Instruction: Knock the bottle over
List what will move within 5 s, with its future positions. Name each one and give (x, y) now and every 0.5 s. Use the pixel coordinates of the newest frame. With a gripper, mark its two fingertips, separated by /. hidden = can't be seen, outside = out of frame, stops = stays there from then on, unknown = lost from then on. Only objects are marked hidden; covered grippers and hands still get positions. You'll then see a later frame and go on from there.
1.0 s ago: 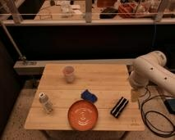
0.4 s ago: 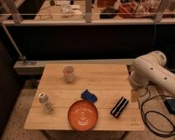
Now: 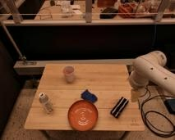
robot's right gripper: (134, 102)/(128, 83) (134, 102)/(128, 83) (126, 101)/(120, 81) (121, 100)/(115, 80) (113, 99)/(106, 80) (104, 99)/(97, 79) (96, 99)/(87, 80) (88, 101)/(80, 82) (82, 102)/(72, 83) (78, 102)/(68, 84) (74, 103)/(64, 85)

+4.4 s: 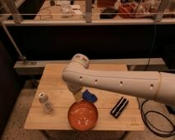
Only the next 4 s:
clear plastic bottle with white cap: (46, 103) (46, 103) (46, 103) (46, 103) (46, 103) (46, 103) (45, 104) (44, 105) (42, 106)
robot's right gripper: (79, 102)/(69, 84) (75, 103)/(64, 85) (72, 102)/(62, 87) (68, 99)/(63, 91) (61, 97)/(59, 94) (58, 98)/(56, 95) (53, 99)/(50, 96) (47, 101)/(45, 99) (47, 102)/(44, 100)

